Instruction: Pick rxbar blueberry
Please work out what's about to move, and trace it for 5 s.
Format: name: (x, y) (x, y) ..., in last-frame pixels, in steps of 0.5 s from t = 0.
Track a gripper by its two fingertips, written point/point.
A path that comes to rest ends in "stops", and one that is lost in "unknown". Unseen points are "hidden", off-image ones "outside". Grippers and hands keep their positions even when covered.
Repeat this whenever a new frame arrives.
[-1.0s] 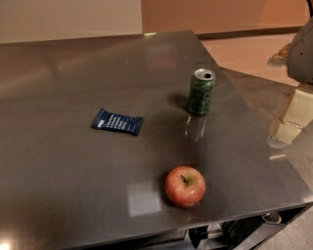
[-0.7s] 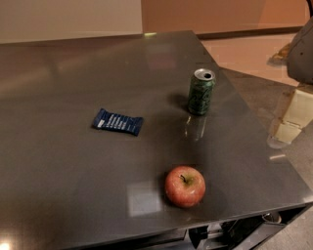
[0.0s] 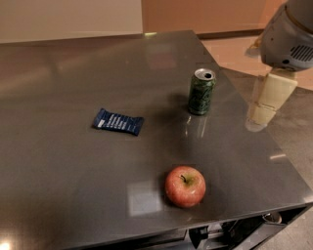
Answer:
robot gripper: (254, 127)/(249, 53) (225, 117)/(221, 51) (196, 112)/(192, 53) (173, 114)/(172, 58) (157, 120)/(156, 68) (143, 128)/(143, 79) (133, 134)/(132, 89) (126, 138)/(125, 95) (120, 144)/(119, 101) (120, 141)/(119, 107) (120, 135)/(120, 113)

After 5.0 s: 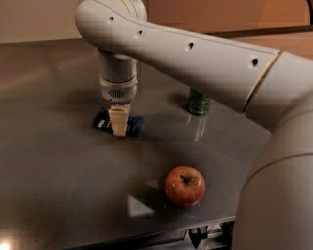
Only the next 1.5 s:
blue RXBAR snack bar: (118, 122) (119, 120) (123, 115) (121, 103)
robot gripper: (120, 135)/(120, 113) (122, 129)/(122, 114) (126, 124)/(126, 108) (124, 112)/(125, 96)

